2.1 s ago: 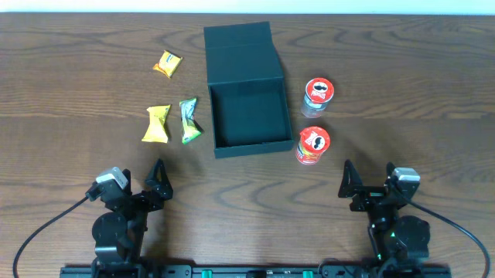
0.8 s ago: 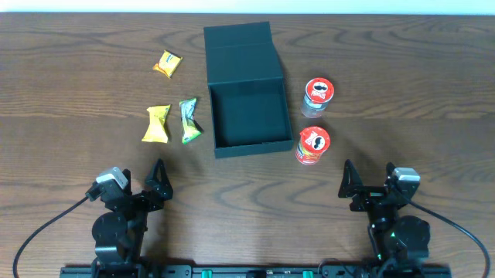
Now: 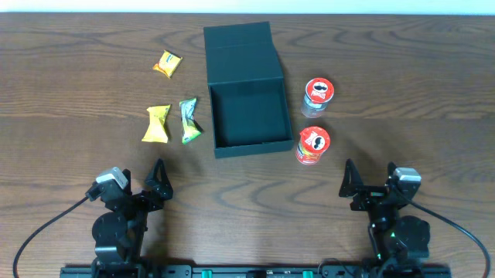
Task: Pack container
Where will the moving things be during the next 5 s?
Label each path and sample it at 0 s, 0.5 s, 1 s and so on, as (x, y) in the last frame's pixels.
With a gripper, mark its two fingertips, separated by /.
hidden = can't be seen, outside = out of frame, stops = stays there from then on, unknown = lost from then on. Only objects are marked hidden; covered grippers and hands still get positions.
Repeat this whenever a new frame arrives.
left gripper: (126, 170)/(160, 159) (107, 156)/(147, 153) (77, 143)/(128, 146) (80, 131)/(133, 132) (111, 122)/(159, 121) (142, 113)/(185, 110) (158, 106)/(199, 105) (158, 109)/(198, 108) stops
right gripper: (349, 159)/(391, 162) (375, 154)/(423, 151) (395, 137)/(450, 125) (378, 113)/(432, 104) (349, 109)/(396, 115) (321, 105)/(360, 127) (313, 108)/(354, 134) (307, 123)/(350, 147) (299, 131)/(341, 155) (298, 133)/(338, 157) (303, 135)/(331, 152)

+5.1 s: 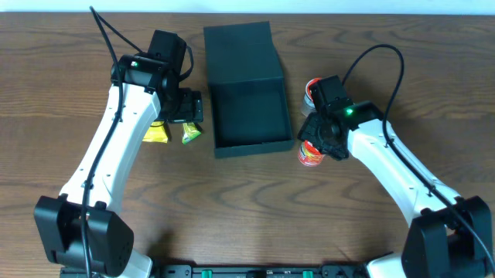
red and yellow Pringles can: (315, 148) (301, 131) (288, 115) (270, 109) (246, 119) (230, 121) (222, 119) (222, 119) (223, 119) (232, 120) (246, 118)
right gripper: (304, 136)/(329, 151) (296, 118)/(320, 137) (288, 100)/(310, 122) (274, 92)/(294, 115) (251, 100)/(269, 121) (245, 99)/(261, 114) (247, 96)/(259, 105) (231, 114)/(241, 118) (233, 114)/(243, 118) (242, 109)/(253, 114) (264, 96)/(275, 103)

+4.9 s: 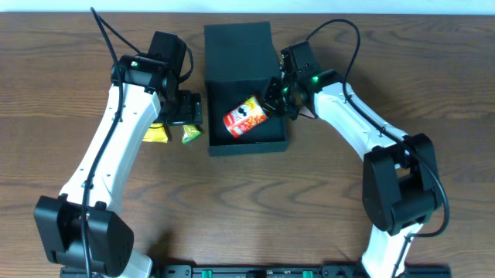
red and yellow Pringles can: (246, 116) (246, 122) (245, 121) (246, 122) (246, 122) (246, 122) (246, 122) (246, 122) (246, 124) (247, 126) (247, 128)
brown Pringles can with red lid: (317, 97) (317, 97) (317, 97) (317, 97) (317, 97) (316, 98) (312, 95) (293, 80) (276, 87) (259, 95) (241, 103)
right gripper: (261, 103)/(270, 110) (278, 75)/(300, 85) (297, 80)/(337, 95) (294, 82)/(335, 98) (295, 85)/(336, 101) (296, 92)/(333, 107) (298, 87)/(327, 99) (296, 66)/(314, 86) (279, 73)/(296, 94) (261, 81)/(277, 102) (244, 89)/(259, 110)

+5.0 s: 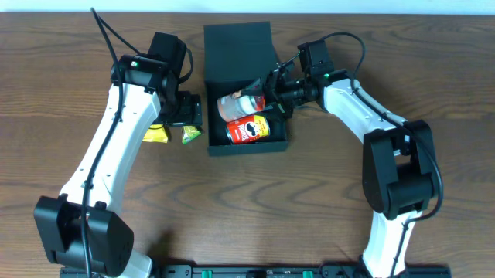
brown Pringles can with red lid: (241, 103) (231, 99) (224, 96) (224, 96) (226, 96) (230, 96) (240, 97) (249, 98) (259, 99) hidden hidden
right gripper: (244, 89)/(259, 110) (237, 89)/(251, 100) (232, 87)/(245, 93) (237, 88)/(248, 94) (239, 89)/(250, 95) (238, 92)/(249, 98) (244, 92)/(254, 99) (250, 92)/(260, 100) (256, 93)/(265, 100) (238, 120)/(247, 124) (227, 136)/(236, 139)

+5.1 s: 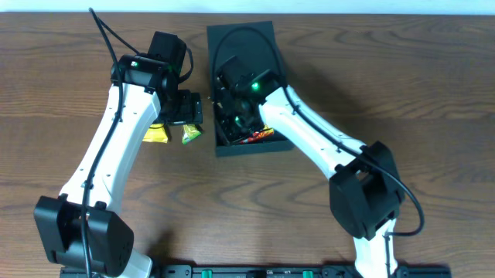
red and yellow Pringles can: (253, 127) (257, 128) (258, 128) (269, 127) (271, 126) stops
brown Pringles can with red lid: hidden hidden (260, 99) (260, 99) hidden hidden (271, 98) stops
left gripper: (158, 112)/(198, 111) (158, 112)/(198, 111) (158, 114)/(197, 113) (158, 114)/(197, 113) (157, 114)/(197, 114) (157, 115)/(196, 114) (157, 114)/(196, 114) (152, 93)/(193, 92) (164, 100)/(202, 99) (173, 107)/(208, 105) (173, 115)/(206, 110)
right gripper: (225, 138)/(234, 141) (226, 140)/(234, 141) (227, 140)/(236, 140) (237, 133)/(245, 130) (238, 121)/(246, 118) (238, 109)/(247, 107) (241, 99)/(251, 100) (268, 49)/(303, 63) (305, 51)/(345, 64) (335, 51)/(379, 64) (334, 48)/(378, 62)

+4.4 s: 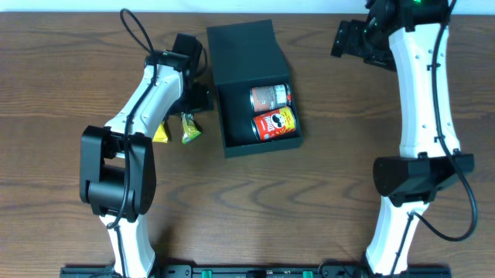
green snack packet: (189, 120) (189, 120) (189, 120) (190, 120) (191, 119) (191, 119) (196, 111) (209, 100) (237, 101) (239, 101) (244, 109)
left gripper: (173, 106)/(209, 104) (173, 114)/(207, 109) (172, 121)/(204, 114) (177, 120)/(200, 113) (181, 118)/(196, 113) (183, 117)/(193, 113) (188, 108)/(198, 103) (201, 96)/(212, 92) (231, 97)/(241, 96) (233, 98)/(243, 97) (238, 105)/(249, 106)
right gripper: (335, 52)/(379, 65) (334, 49)/(378, 63) (333, 46)/(377, 60) (333, 45)/(377, 59) (333, 44)/(377, 58) (332, 42)/(377, 57) (331, 39)/(376, 54) stops

